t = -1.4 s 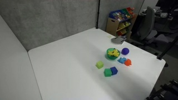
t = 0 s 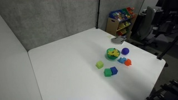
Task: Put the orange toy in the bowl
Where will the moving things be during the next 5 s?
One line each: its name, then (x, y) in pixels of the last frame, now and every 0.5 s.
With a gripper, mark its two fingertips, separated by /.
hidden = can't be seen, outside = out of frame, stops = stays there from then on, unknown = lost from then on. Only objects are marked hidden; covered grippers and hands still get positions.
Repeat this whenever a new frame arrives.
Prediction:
gripper: (169, 34)/(156, 35) (161, 38)/(149, 40) (157, 43)/(145, 45) (155, 50)/(143, 52) (155, 51)/(143, 53) (151, 53)/(140, 54) (146, 56)/(137, 56) (143, 59)/(134, 59) (139, 59)/(130, 60) (135, 60)/(127, 61) (132, 62)/(125, 63)

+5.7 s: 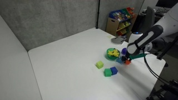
orange toy: (127, 62) (128, 56) (128, 48) (124, 46) (120, 45) (116, 46) (114, 47) (114, 48) (113, 50) stops
gripper: (129, 62)/(125, 63) (129, 58)/(126, 58) (129, 50)/(125, 50) (125, 48)/(121, 48) (121, 47)/(118, 47) (117, 47)/(114, 48) (115, 49)/(112, 49) (115, 49)/(111, 50) (117, 49)/(110, 50) (116, 46)/(109, 47) (116, 45)/(109, 46)

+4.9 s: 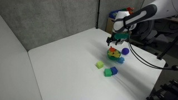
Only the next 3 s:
gripper: (115, 45)/(108, 46) (119, 46)/(111, 47) (124, 45)/(116, 47) (131, 43)/(123, 46) (140, 38)/(130, 41) (148, 31)/(138, 34) (159, 24)/(148, 26)

